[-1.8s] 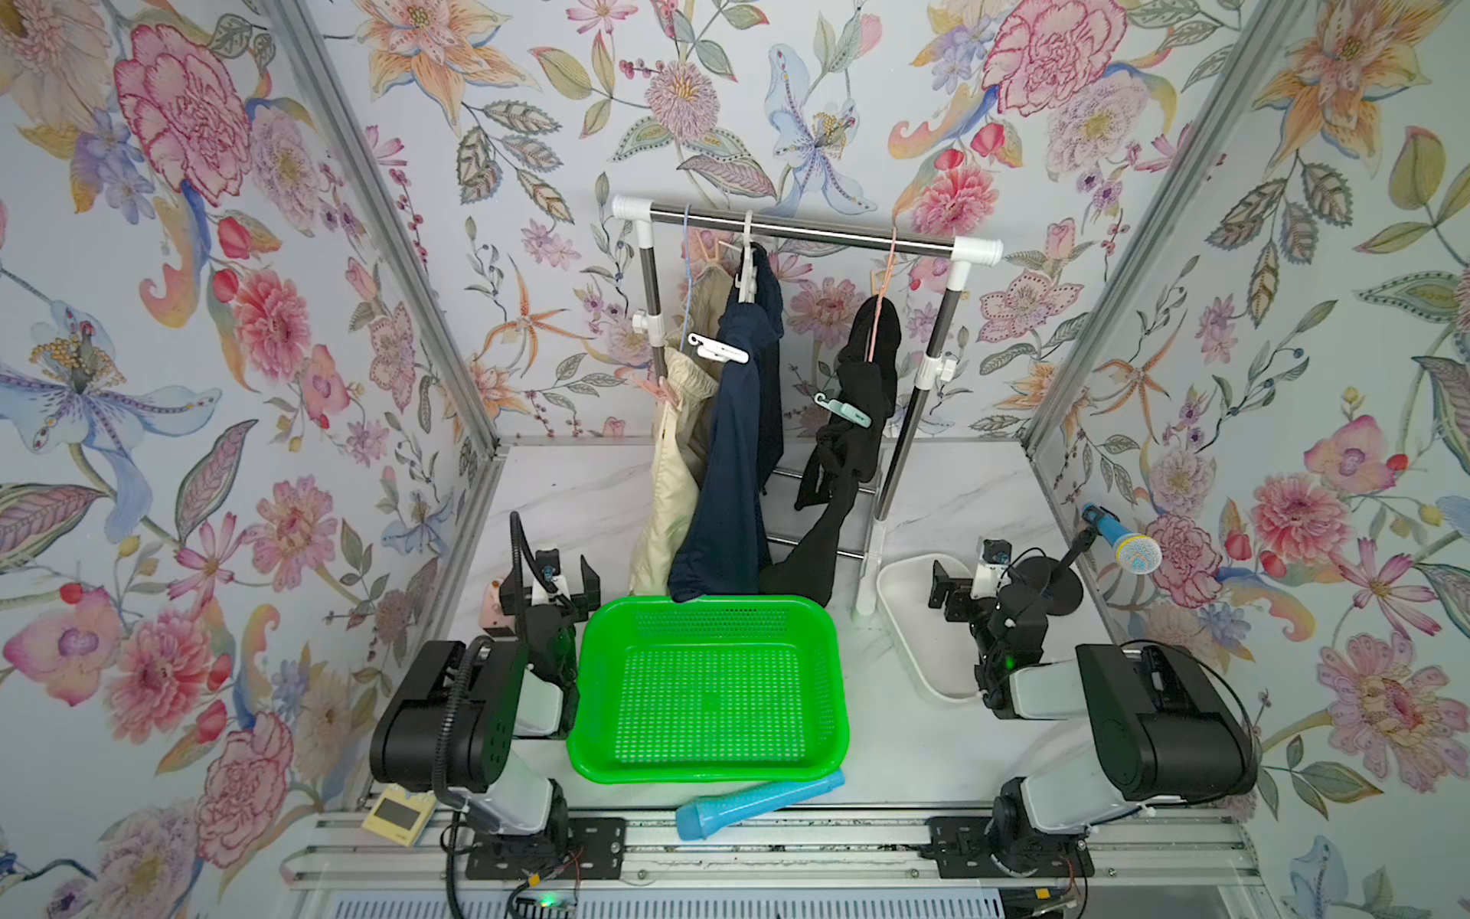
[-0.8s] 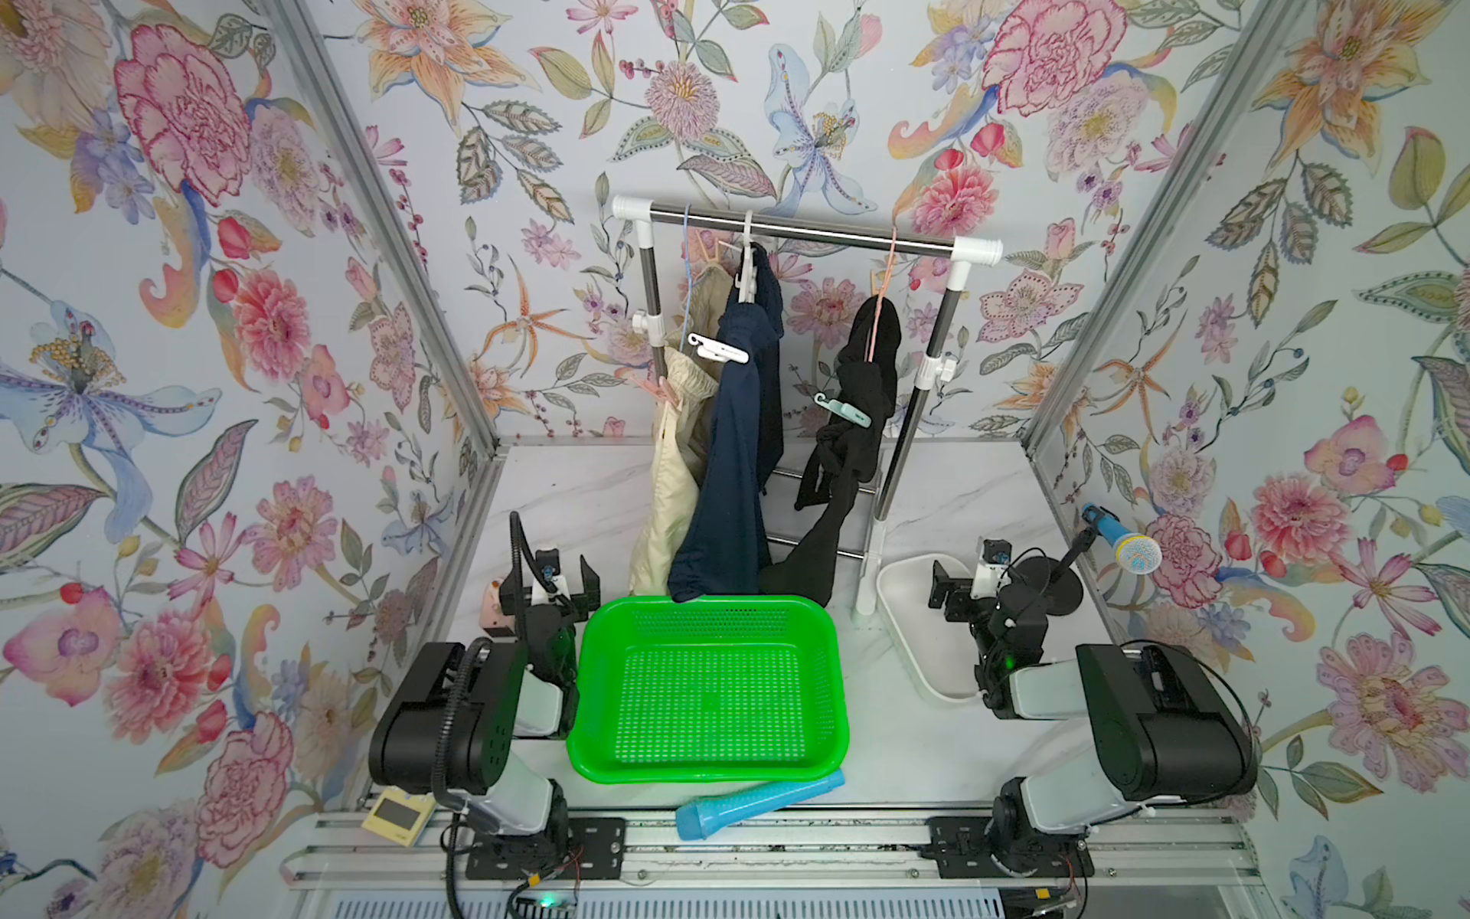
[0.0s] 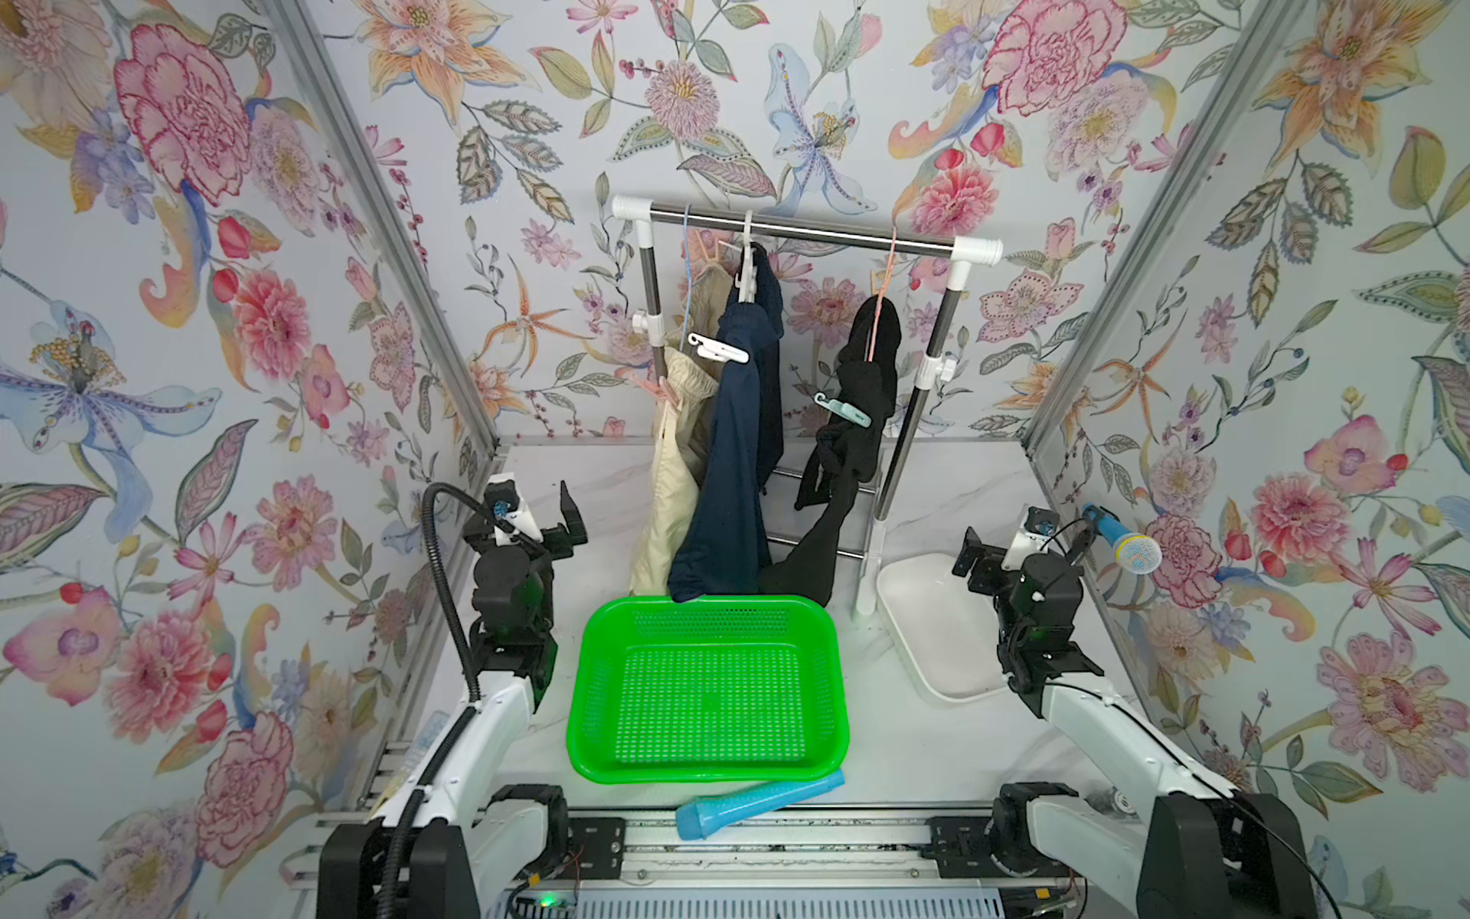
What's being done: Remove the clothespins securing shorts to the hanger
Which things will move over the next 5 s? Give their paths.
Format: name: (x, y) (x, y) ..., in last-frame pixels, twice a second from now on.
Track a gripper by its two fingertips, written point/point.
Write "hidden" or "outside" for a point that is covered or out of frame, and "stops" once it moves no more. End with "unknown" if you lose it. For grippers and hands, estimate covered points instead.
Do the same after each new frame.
light blue wire hanger: (687, 310) (687, 310) (687, 310) (687, 310) (686, 308) (684, 305) (684, 303) (680, 299) (671, 298) (652, 317) (644, 333)
orange clothespin: (708, 248) (708, 248) (708, 248) (708, 248) (709, 248) (720, 248) (738, 248) (726, 240) (708, 234) (689, 244) (677, 256)
pink clothespin: (661, 393) (661, 393) (661, 393) (661, 393) (657, 391) (645, 387) (634, 383) (631, 384) (624, 391) (613, 416) (610, 437)
robot's left gripper: (494, 497)/(563, 486) (508, 400)/(580, 386) (574, 271)/(627, 264) (643, 278)/(678, 278) (673, 306)/(695, 308) (684, 307)/(691, 308) (688, 306)/(690, 306) (684, 288)/(686, 289) (670, 299)/(672, 300) (646, 318)/(648, 318) (635, 338)/(637, 338)
robot's right gripper: (969, 531)/(1032, 544) (966, 544)/(1030, 563) (959, 552)/(1024, 570) (956, 554)/(1022, 572) (956, 556)/(1023, 574) (960, 556)/(1028, 574) stops

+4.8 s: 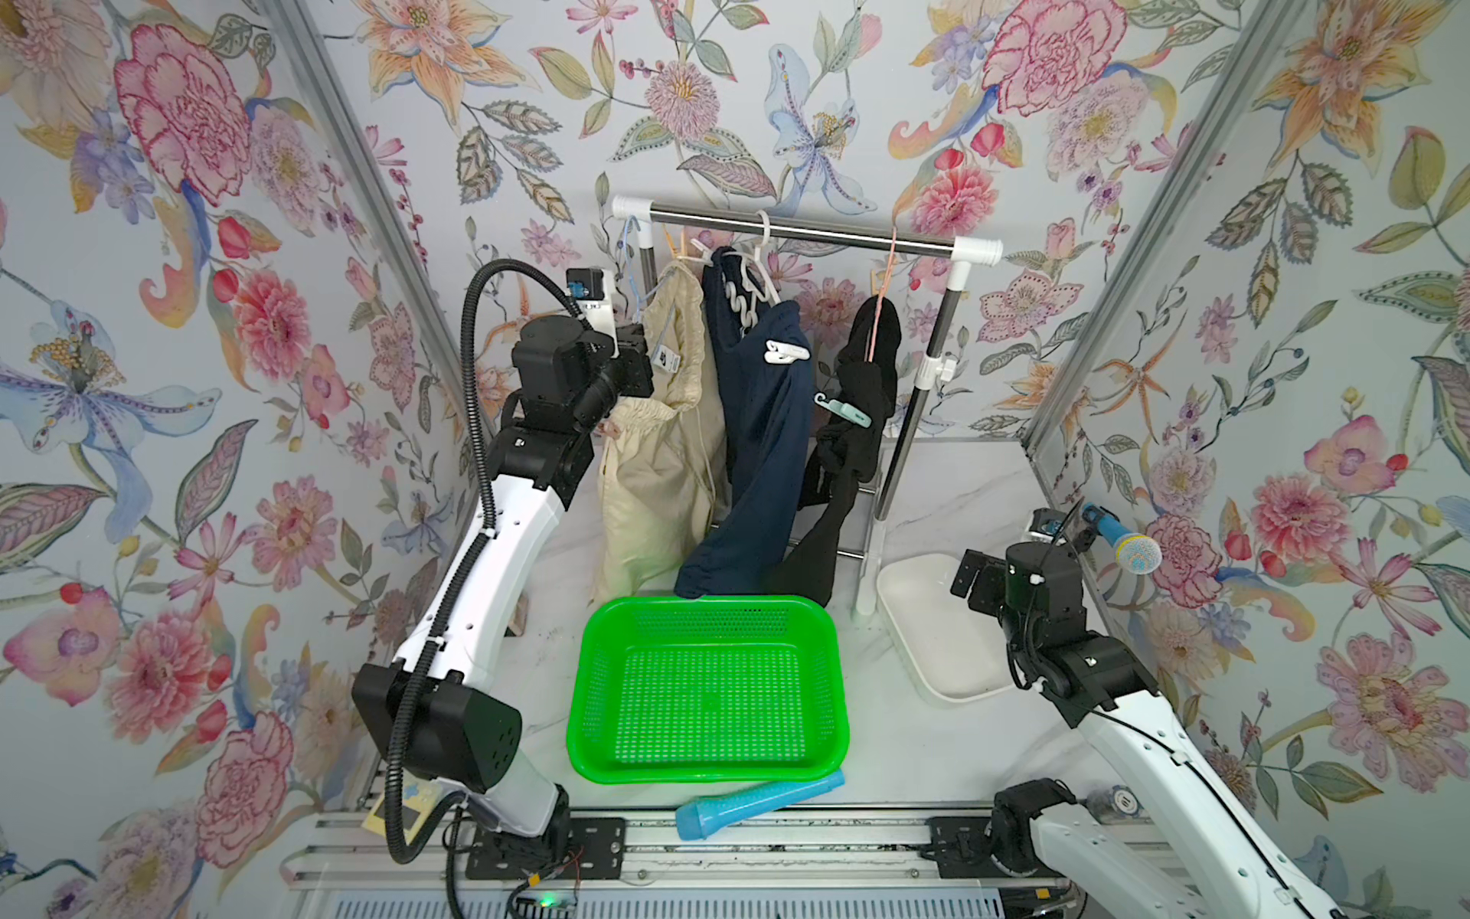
light blue wire hanger: (645, 326) (641, 342) (644, 379) (622, 379) (593, 386) (546, 380) (472, 413) (544, 458) (635, 472) (664, 491) (644, 542)
beige shorts: (659, 443) (661, 453) (656, 477) (635, 481) (616, 499) (591, 492) (545, 494) (597, 547) (694, 571) (712, 566) (697, 613)
orange clothespin: (678, 248) (675, 269) (686, 301) (668, 280) (645, 292) (611, 252) (543, 199) (676, 273) (796, 323) (820, 362) (795, 414)
pink clothespin: (609, 430) (611, 448) (611, 474) (595, 480) hidden hidden hidden hidden hidden hidden hidden
robot's left gripper: (638, 326)/(641, 327) (633, 344)/(635, 344) (647, 380)/(649, 380) (618, 378)/(621, 378) (589, 405)/(591, 406) (540, 390)/(544, 390) (446, 419)/(450, 420) (508, 479)/(512, 482) (603, 467)/(606, 469) (629, 499)/(631, 502) (611, 551)/(614, 554)
robot's right gripper: (969, 555)/(1038, 574) (966, 555)/(1035, 574) (967, 555)/(1036, 574) (967, 555)/(1036, 574) (970, 553)/(1039, 573) (980, 543)/(1050, 565) (972, 541)/(1041, 560) (967, 536)/(1035, 552) (963, 526)/(1030, 539) (956, 526)/(1018, 535) (913, 522)/(953, 523)

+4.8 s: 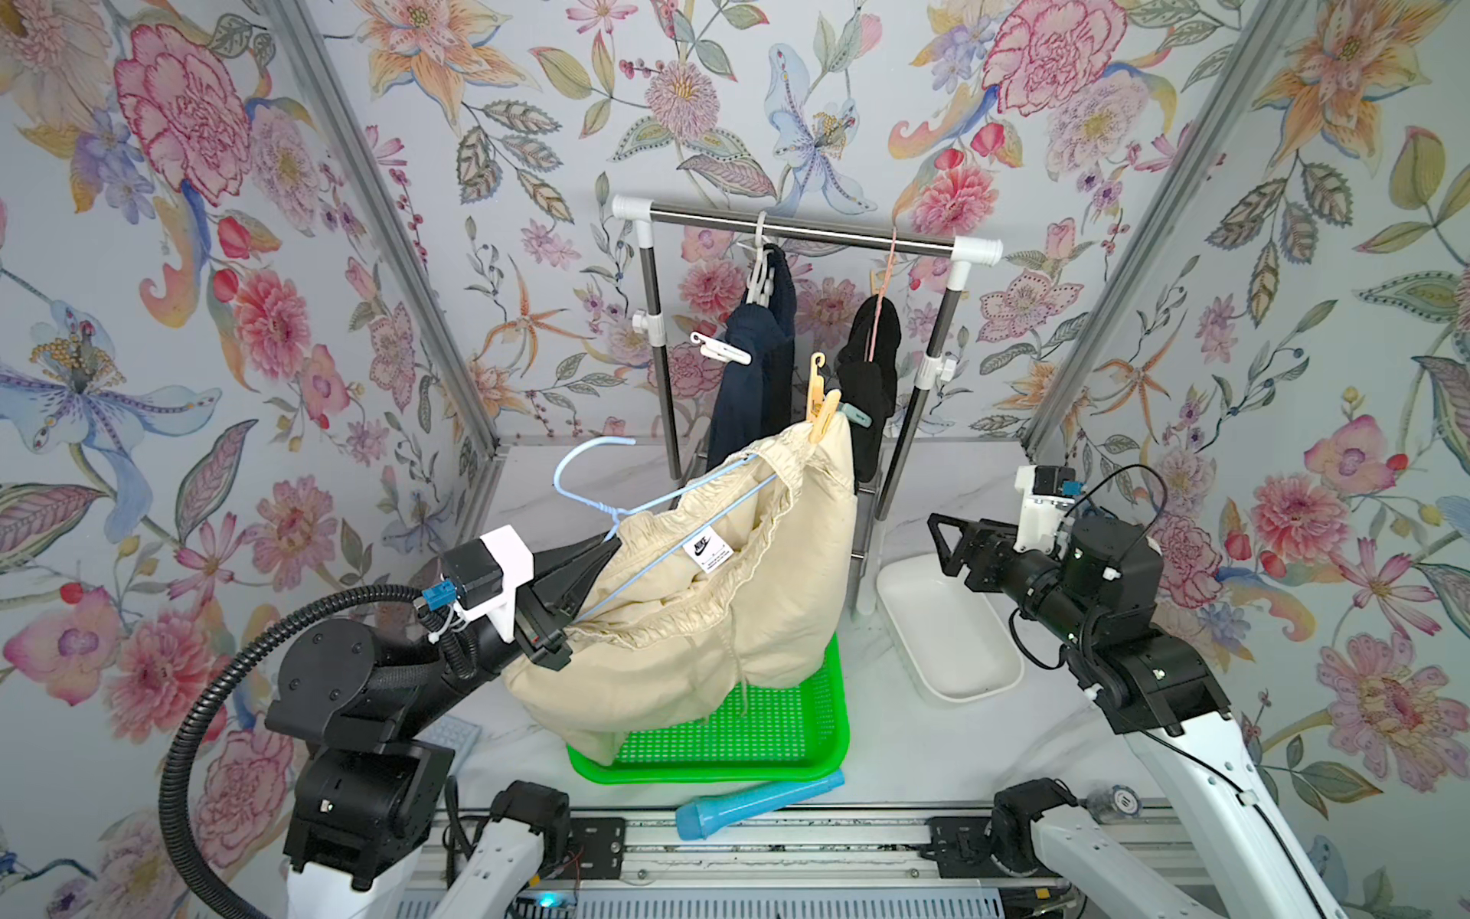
light blue wire hanger: (659, 531) (620, 558) (660, 554) (699, 559) (731, 577) (745, 590) (745, 598) (735, 602) stops
beige shorts: (712, 597) (675, 636) (678, 645) (684, 656) (692, 670) (694, 678) (692, 678) (685, 678) stops
orange clothespin: (820, 400) (758, 434) (788, 459) (823, 487) (857, 515) hidden hidden hidden hidden hidden hidden
robot's left gripper: (618, 535)/(620, 538) (586, 572)/(588, 575) (625, 558)/(627, 561) (661, 552)/(662, 554) (718, 580)/(719, 582) (724, 588)/(725, 591) (723, 597)/(724, 600) (722, 553)/(734, 586) (719, 558)/(726, 580) (724, 573)/(728, 586) (718, 580)/(719, 582)
robot's right gripper: (931, 519)/(978, 524) (874, 534)/(914, 530) (862, 521)/(907, 502) (850, 540)/(895, 505) (834, 556)/(878, 510) (790, 602)/(818, 551) (797, 585)/(805, 568) (795, 602)/(796, 598) (787, 596)/(788, 591) stops

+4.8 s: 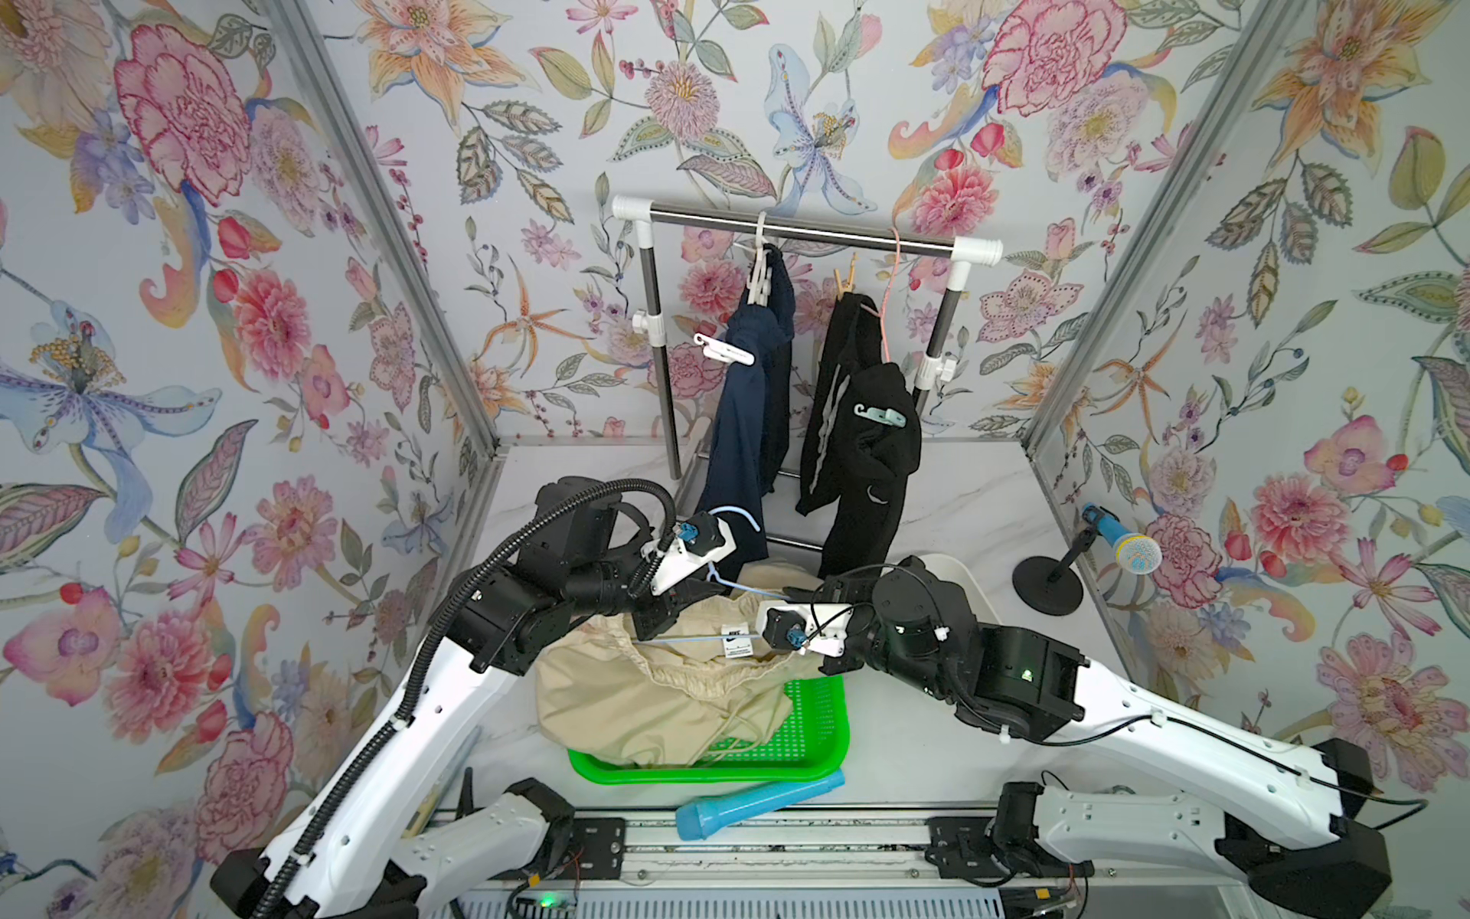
orange clothespin: hidden hidden hidden (855, 561) (861, 567) (868, 574) (873, 585) (875, 593) (874, 593) (875, 586) (897, 561)
robot's left gripper: (716, 573)/(721, 589) (710, 575)/(711, 577) (705, 576)/(706, 578) (708, 580)/(709, 583) (712, 592)/(713, 594) (714, 589)/(715, 591) (715, 594)/(716, 596) (717, 594)/(717, 597) (717, 595)/(718, 597) stops
robot's right gripper: (785, 595)/(786, 591) (774, 616)/(792, 560) (855, 536)/(899, 490) (866, 568)/(895, 519) (858, 577)/(874, 525) (852, 592)/(855, 547) (851, 580)/(851, 555) (849, 576)/(849, 558) (849, 570)/(849, 561) (854, 558)/(855, 551) (871, 522)/(875, 516)

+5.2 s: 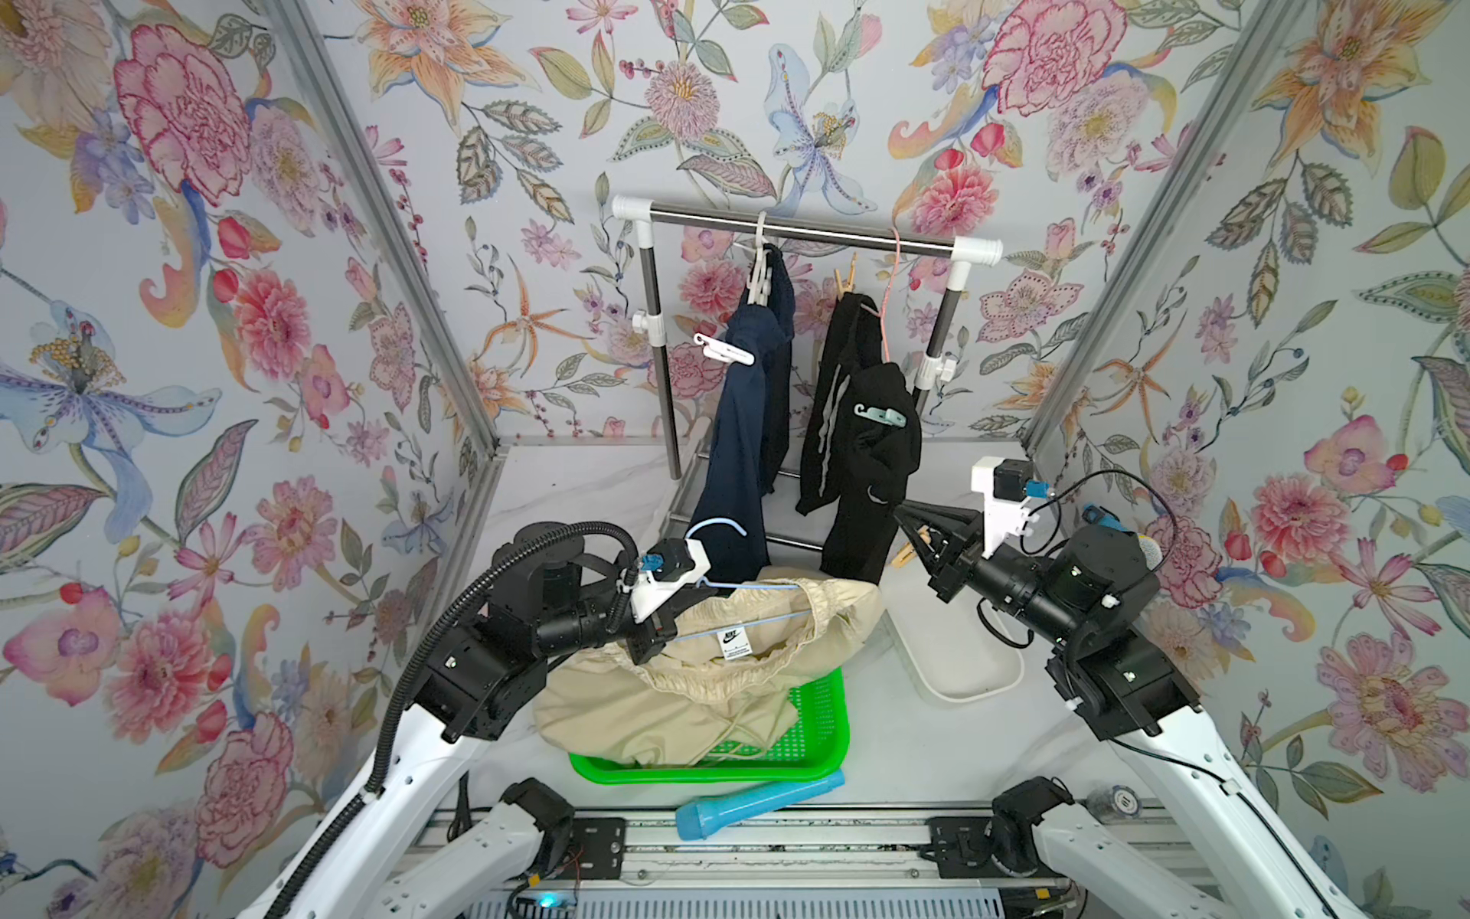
orange clothespin: (910, 549) (944, 598) (954, 636) (948, 651) (941, 647) (941, 644) hidden hidden hidden hidden hidden
robot's left gripper: (714, 588)/(715, 590) (701, 577)/(702, 579) (696, 579)/(697, 582) (696, 582)/(698, 584) (695, 588)/(696, 590) (691, 590)/(693, 593) (696, 591)/(697, 593) (712, 591)/(713, 593) (713, 594)/(714, 596) (714, 597)/(715, 599) (675, 536)/(711, 595)
robot's right gripper: (896, 510)/(902, 506) (953, 550)/(960, 552) (952, 610)/(959, 613) (945, 625)/(958, 630) (937, 619)/(967, 633) (926, 579)/(961, 588) (828, 581)/(860, 559) (754, 594)/(777, 560) (731, 607)/(744, 577) (734, 596)/(734, 594) (736, 591)/(737, 589)

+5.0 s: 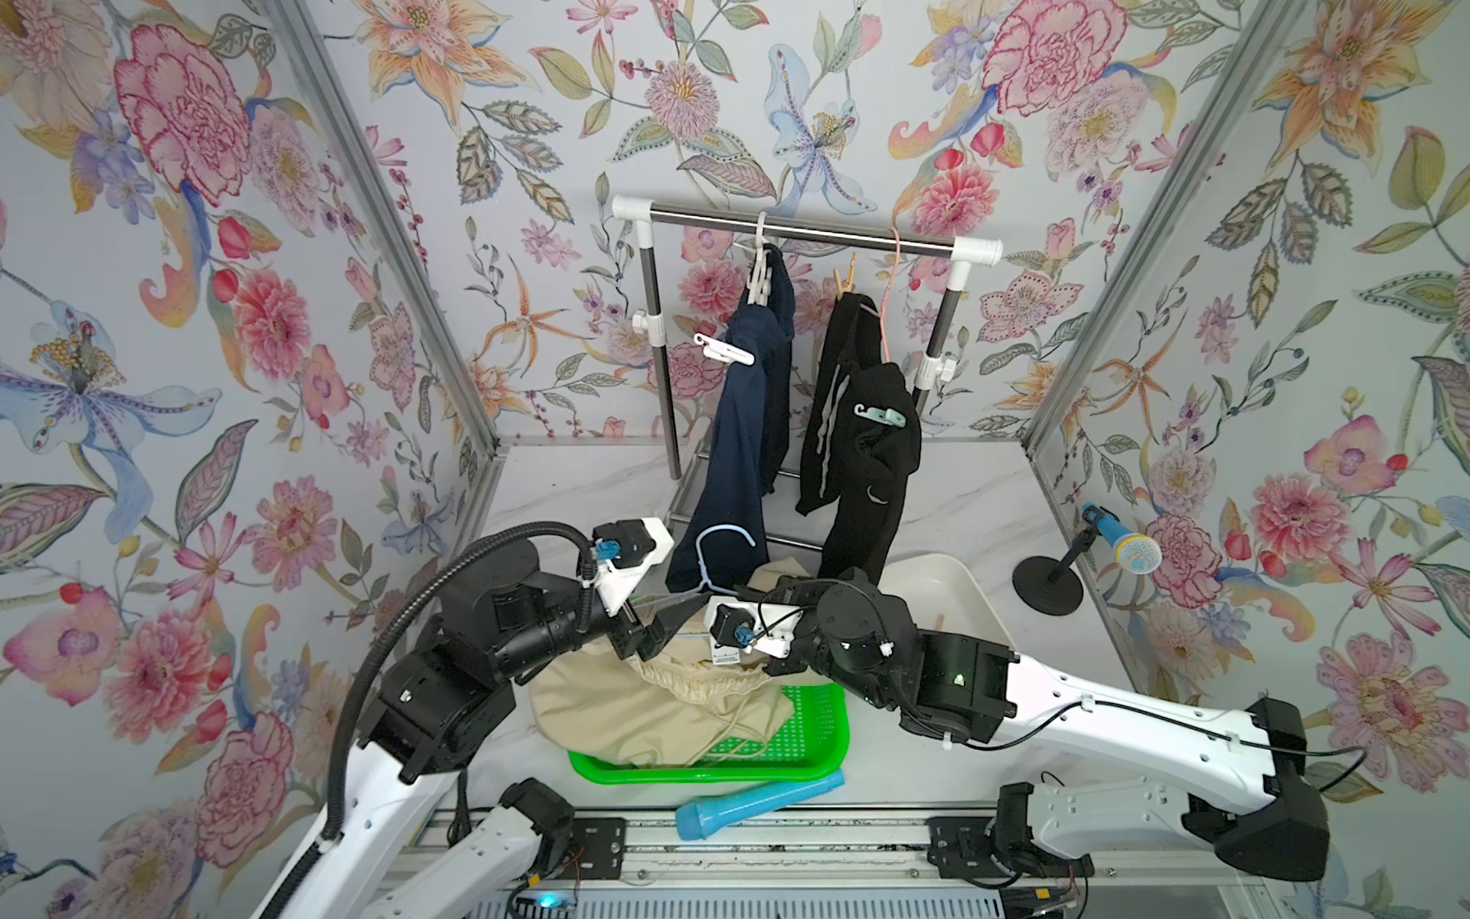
light blue wire hanger: (721, 613) (738, 595) (746, 594) (749, 597) (752, 600) (754, 612) (759, 628) (768, 628) (777, 629) stops
beige shorts: (687, 687) (697, 674) (702, 667) (703, 666) (703, 667) (705, 674) (710, 682) (715, 680) stops
pink clothespin: hidden (602, 577) (603, 581) (605, 588) (606, 594) (605, 610) (607, 630) (614, 632) (621, 634) stops
robot's left gripper: (675, 536)/(711, 595) (529, 541)/(609, 591) (539, 583)/(608, 614) (582, 568)/(647, 602) (603, 560)/(667, 599) (585, 573)/(649, 619) (606, 591)/(660, 649) (611, 614)/(652, 663) (617, 614)/(660, 672) (649, 609)/(677, 659) (649, 625)/(664, 655)
robot's right gripper: (736, 591)/(737, 589) (767, 579)/(768, 576) (773, 582)/(774, 579) (778, 585)/(779, 582) (779, 583)/(781, 580) (782, 606)/(783, 603) (784, 615)/(784, 612) (783, 623)/(783, 620) (801, 620)/(802, 617) stops

